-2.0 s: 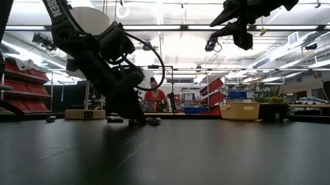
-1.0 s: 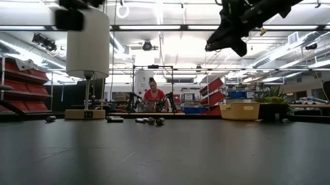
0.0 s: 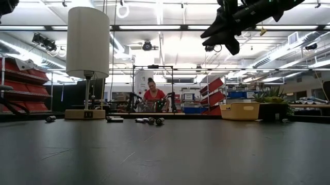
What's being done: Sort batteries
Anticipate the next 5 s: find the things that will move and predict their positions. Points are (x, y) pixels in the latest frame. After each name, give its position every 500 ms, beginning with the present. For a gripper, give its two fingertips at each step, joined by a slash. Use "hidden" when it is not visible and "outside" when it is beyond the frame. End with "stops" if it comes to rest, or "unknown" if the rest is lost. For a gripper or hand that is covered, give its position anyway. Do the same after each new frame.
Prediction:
dark cylindrical battery: (51, 119) (51, 119) (51, 119) (51, 119) (51, 119) (51, 119) (51, 119) (51, 119) (50, 119) (75, 100) (116, 69)
left gripper: outside outside outside outside outside (46, 93)/(62, 91) (42, 109)/(59, 108) (41, 120)/(57, 118) (45, 121)/(55, 120) (73, 103)/(77, 101) (114, 72)/(117, 68)
right gripper: (202, 44)/(200, 36) (200, 43)/(199, 35) (199, 41)/(197, 34) (197, 37)/(196, 29) (195, 22)/(196, 12) (195, 13)/(197, 3) (195, 16)/(197, 6) (195, 21)/(196, 12) (196, 22)/(196, 13) (197, 23)/(197, 14) (198, 24)/(199, 15)

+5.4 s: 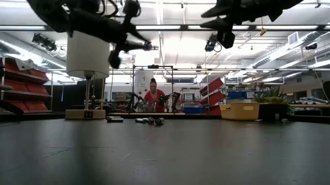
dark cylindrical battery: (148, 44) (169, 30) (178, 24) (179, 21) (180, 13) (181, 14) (183, 14) (184, 14) (184, 15) (184, 16) (197, 33)
left gripper: (148, 48)/(149, 42) (170, 33)/(170, 28) (179, 27)/(180, 22) (180, 23)/(181, 18) (180, 16)/(181, 11) (183, 16)/(183, 11) (185, 17)/(184, 11) (187, 17)/(186, 11) (186, 18)/(187, 12) (186, 19)/(188, 12) (187, 23)/(189, 15)
right gripper: (200, 26)/(201, 16) (193, 24)/(194, 14) (188, 27)/(188, 16) (183, 27)/(183, 15) (180, 32)/(180, 18) (180, 30)/(180, 16) (180, 27)/(180, 14) (179, 25)/(180, 13) (179, 22)/(180, 14) (179, 22)/(180, 16) (194, 38)/(193, 32)

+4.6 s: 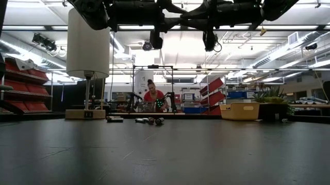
dark cylindrical battery: (184, 16) (200, 37) (215, 59) (225, 71) hidden hidden hidden hidden hidden hidden hidden
left gripper: (186, 19)/(188, 12) (187, 24)/(190, 16) (189, 28)/(191, 19) (186, 35)/(189, 25) (178, 45)/(182, 35) (171, 55)/(175, 46) (126, 78)/(134, 72) (154, 92)/(164, 85) (167, 111)/(178, 108) (160, 110)/(171, 110) (158, 113)/(168, 113)
right gripper: (179, 22)/(180, 16) (197, 42)/(196, 36) (215, 63)/(212, 57) (227, 76)/(223, 70) (230, 78)/(226, 73) (234, 81)/(228, 76) (242, 74)/(238, 67) (230, 76)/(226, 68) (232, 72)/(230, 65) (233, 64)/(231, 56) (235, 60)/(233, 52)

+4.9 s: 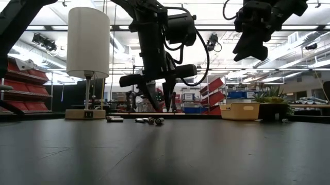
dark cylindrical battery: (160, 121) (162, 122) (164, 122) (166, 122) (205, 87) (229, 51) (253, 15) (254, 10) (252, 9) (242, 13) (232, 27)
left gripper: (158, 112)/(168, 112) (160, 117)/(170, 117) (162, 123)/(172, 123) (164, 124)/(169, 123) (204, 90)/(209, 88) (229, 54)/(232, 50) (254, 18)/(254, 13) (254, 12)/(255, 7) (253, 12)/(254, 6) (249, 16)/(249, 9) (236, 36)/(240, 25)
right gripper: (235, 61)/(233, 52) (234, 59)/(233, 51) (234, 58)/(233, 49) (235, 58)/(233, 49) (232, 53)/(229, 44) (239, 35)/(237, 25) (246, 18)/(244, 6) (238, 12)/(238, 1) (236, 11)/(235, 2) (233, 16)/(232, 9) (228, 31)/(227, 25)

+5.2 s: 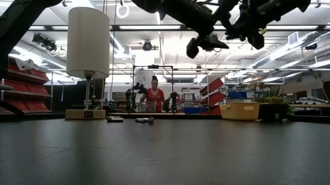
dark cylindrical battery: (229, 35) (227, 73) (229, 96) hidden hidden hidden hidden hidden hidden hidden hidden
left gripper: (229, 48)/(236, 35) (204, 52)/(211, 45) (199, 52)/(205, 49) (197, 39)/(201, 37) (188, 17)/(190, 14) (165, 8)/(169, 5) (125, 37)/(128, 35) (107, 75)/(112, 72) (110, 101)/(120, 98) (111, 113)/(121, 112) (112, 119)/(118, 118)
right gripper: (226, 39)/(225, 33) (226, 75)/(223, 71) (233, 101)/(229, 98) (235, 95)/(229, 93) (229, 60)/(225, 56) (227, 13)/(228, 5) (207, 26)/(207, 18) (186, 31)/(185, 23) (188, 18)/(188, 8) (194, 12)/(195, 2) (197, 10)/(197, 0)

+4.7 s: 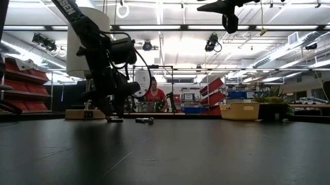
dark cylindrical battery: (114, 118) (118, 114) (137, 89) (165, 40) (171, 14) (173, 12) (177, 12) (177, 13) (190, 20) (232, 66) hidden
left gripper: (111, 118)/(121, 118) (116, 115)/(121, 114) (135, 90)/(139, 88) (165, 43)/(166, 37) (172, 17)/(174, 11) (174, 15)/(176, 8) (181, 15)/(181, 8) (181, 19)/(183, 10) (181, 27)/(183, 10) (179, 40)/(184, 25) (180, 38)/(185, 23)
right gripper: (197, 9)/(197, 0) (197, 12)/(197, 3) (199, 23)/(197, 14) (196, 30)/(192, 19) (179, 32)/(176, 17) (171, 27)/(171, 12) (170, 23)/(170, 12) (170, 22)/(171, 15) (188, 23)/(187, 16) (233, 69)/(228, 65) (236, 79)/(231, 76)

